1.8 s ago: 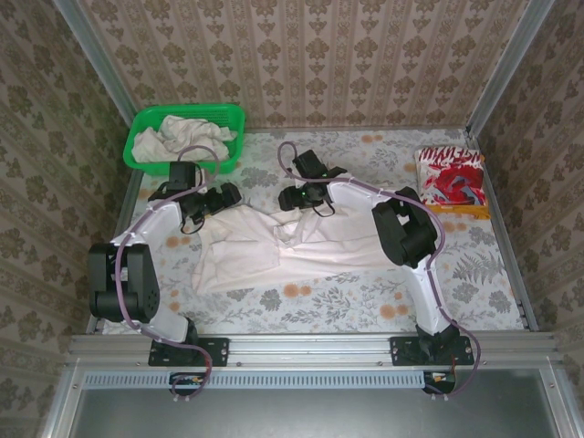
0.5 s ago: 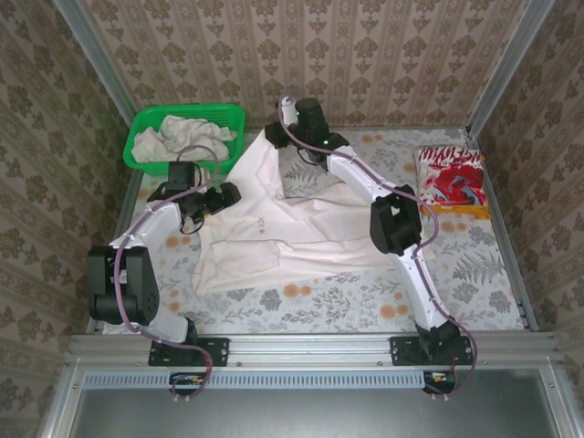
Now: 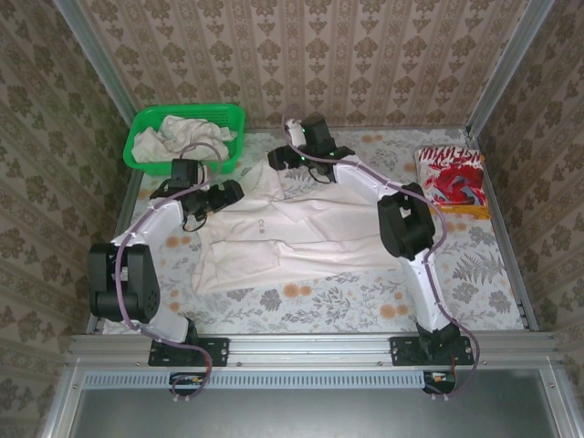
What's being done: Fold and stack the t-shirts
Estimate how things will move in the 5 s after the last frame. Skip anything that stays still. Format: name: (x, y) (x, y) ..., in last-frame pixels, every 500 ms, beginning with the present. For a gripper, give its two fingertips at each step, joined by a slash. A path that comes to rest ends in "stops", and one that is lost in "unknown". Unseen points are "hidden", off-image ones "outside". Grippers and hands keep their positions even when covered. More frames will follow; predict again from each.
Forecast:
white t-shirt: (304, 233) (304, 233) (312, 233) (327, 234) (327, 234) (327, 234) (327, 234) (327, 234) (326, 233) (321, 227) (321, 229)
robot's left gripper: (215, 208)/(239, 195) (230, 180)/(250, 175) (236, 185)/(257, 180) (245, 174)/(268, 175) (271, 162)/(282, 168) (272, 173)/(282, 179) (269, 175)/(279, 184) (277, 181)/(278, 181) (273, 179)/(274, 179) (255, 157)/(255, 157) (250, 162)/(250, 162)
robot's right gripper: (271, 156)/(288, 151) (297, 197)/(312, 193) (314, 215)/(328, 215) (340, 220)/(353, 223) (339, 216)/(353, 220) (338, 214)/(352, 217) (338, 214)/(352, 217) (338, 214)/(352, 217) (357, 202)/(372, 206) (398, 177)/(414, 185) (400, 190)/(416, 199)

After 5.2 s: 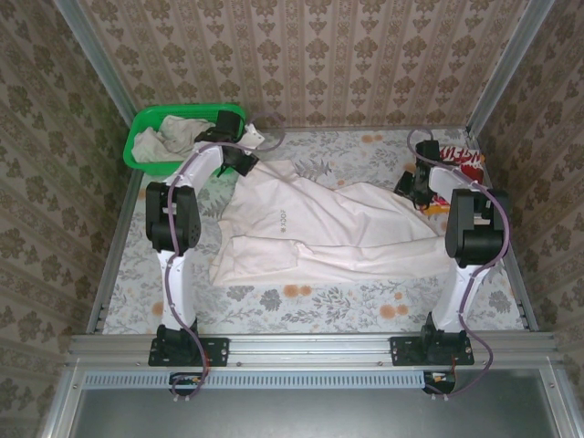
white t-shirt: (321, 229) (320, 227) (320, 228) (319, 228) (319, 228) (320, 228) (321, 227) (321, 227) (321, 221) (320, 214) (320, 217)
robot's left gripper: (250, 164)/(250, 164) (248, 166)/(248, 166) (243, 163)/(243, 163) (240, 172)/(241, 172) (239, 178)/(239, 178) (240, 178)/(240, 178) (240, 178)/(240, 178) (239, 177)/(240, 177) (228, 157)/(229, 157) (225, 168)/(225, 168) (221, 170)/(221, 170)
robot's right gripper: (401, 193)/(411, 198) (395, 185)/(395, 185) (393, 206)/(396, 206) (406, 186)/(422, 194) (399, 185)/(412, 196) (396, 178)/(406, 189) (399, 166)/(406, 173) (404, 174)/(404, 174) (413, 150)/(413, 150) (421, 146)/(421, 146) (430, 149)/(430, 149)

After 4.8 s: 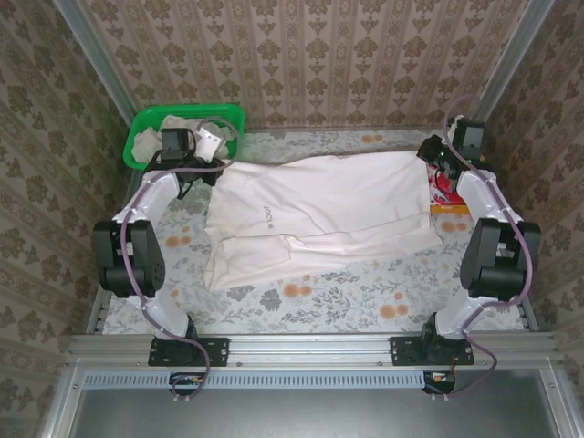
white t-shirt: (320, 213) (319, 223) (322, 236) (327, 238) (328, 238) (328, 239) (327, 240) (327, 241) (327, 241) (330, 235) (333, 230)
robot's left gripper: (222, 165)/(222, 165) (222, 187)/(222, 188) (226, 219)/(226, 219) (223, 235)/(224, 235) (228, 247)/(228, 247) (230, 254)/(231, 254) (219, 249)/(241, 269) (224, 224)/(251, 229) (234, 256)/(249, 252) (250, 213)/(264, 210) (259, 175)/(277, 174)
robot's right gripper: (424, 146)/(424, 146) (442, 167)/(442, 167) (454, 183)/(454, 183) (449, 207)/(449, 207) (446, 220)/(446, 220) (444, 221)/(444, 221) (429, 204)/(446, 216) (359, 211)/(376, 215) (367, 228)/(381, 233) (375, 247)/(389, 254) (372, 249)/(394, 259)

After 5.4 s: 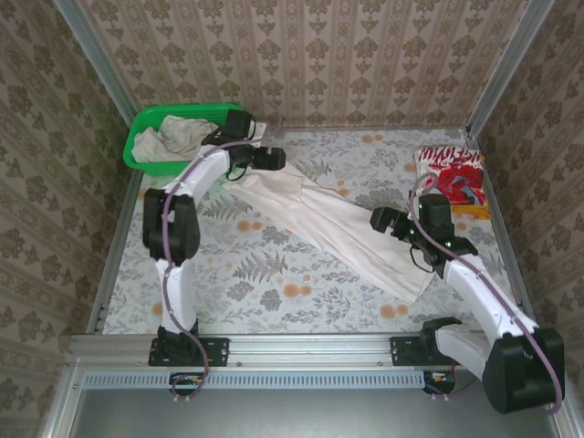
white t-shirt: (335, 225) (346, 224) (356, 223) (367, 222) (376, 218) (380, 218) (365, 223) (343, 228) (339, 229) (339, 229) (335, 228)
robot's left gripper: (257, 161)/(281, 163) (231, 207)/(261, 213) (207, 215)/(241, 220) (218, 211)/(250, 218) (329, 209)/(346, 236) (386, 247)/(387, 273) (356, 251)/(358, 274) (325, 259)/(327, 283) (319, 258)/(322, 281) stops
robot's right gripper: (375, 215)/(403, 224) (301, 191)/(325, 183) (259, 194)/(271, 189) (311, 168)/(322, 169) (338, 158)/(349, 161) (341, 159)/(352, 162) (342, 161)/(353, 164) (334, 157)/(346, 160) (322, 156)/(333, 159) (353, 161)/(367, 166) (341, 165)/(353, 169)

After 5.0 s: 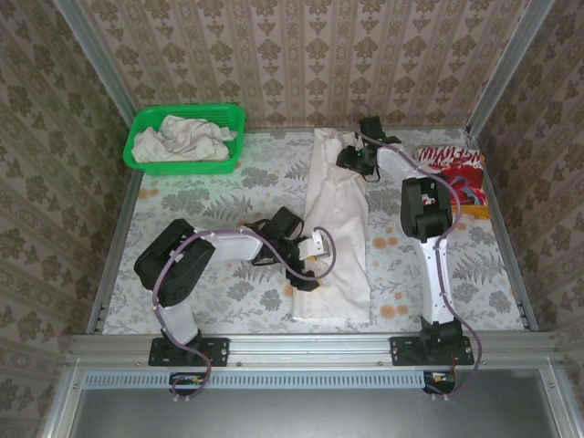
white t-shirt: (335, 228) (330, 226) (330, 225) (329, 224) (329, 224) (329, 224) (329, 224) (330, 220) (331, 208) (331, 197) (330, 192)
robot's left gripper: (317, 260)/(320, 284) (315, 251)/(320, 275) (301, 225)/(309, 255) (270, 239)/(279, 273) (262, 253)/(270, 287) (260, 254)/(268, 288) (260, 254)/(268, 288) (261, 252)/(269, 286) (261, 248)/(270, 282) stops
robot's right gripper: (340, 164)/(352, 169) (328, 160)/(342, 165) (338, 174)/(364, 172) (317, 263)/(329, 235) (328, 315)/(326, 285) (329, 321)/(327, 302) (331, 317)/(328, 303) (333, 300)/(333, 300) (335, 257)/(335, 256) (331, 217)/(331, 216) (331, 200)/(331, 199)

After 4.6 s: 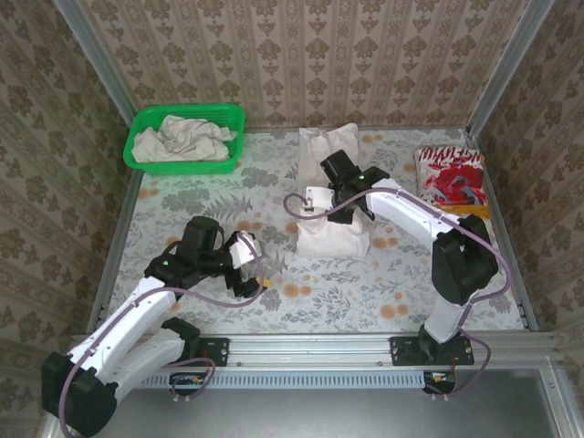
white t-shirt: (330, 195) (329, 192) (329, 190) (329, 190) (329, 190) (329, 190) (329, 190) (329, 190) (330, 193) (330, 201) (332, 211)
robot's left gripper: (260, 247)/(269, 281) (259, 246)/(268, 279) (259, 246)/(268, 279) (258, 246)/(268, 279) (258, 245)/(268, 278) (257, 245)/(267, 277) (257, 245)/(267, 277) (257, 245)/(267, 278) (254, 243)/(266, 275) (253, 224)/(278, 228) (301, 215)/(311, 214)
robot's right gripper: (331, 210)/(331, 210) (331, 198)/(331, 198) (328, 197)/(328, 196) (322, 201)/(329, 175) (315, 207)/(322, 180) (311, 186)/(321, 159) (317, 243)/(322, 214) (324, 258)/(325, 238) (323, 245)/(323, 245) (327, 254)/(327, 254) (334, 264)/(334, 264)

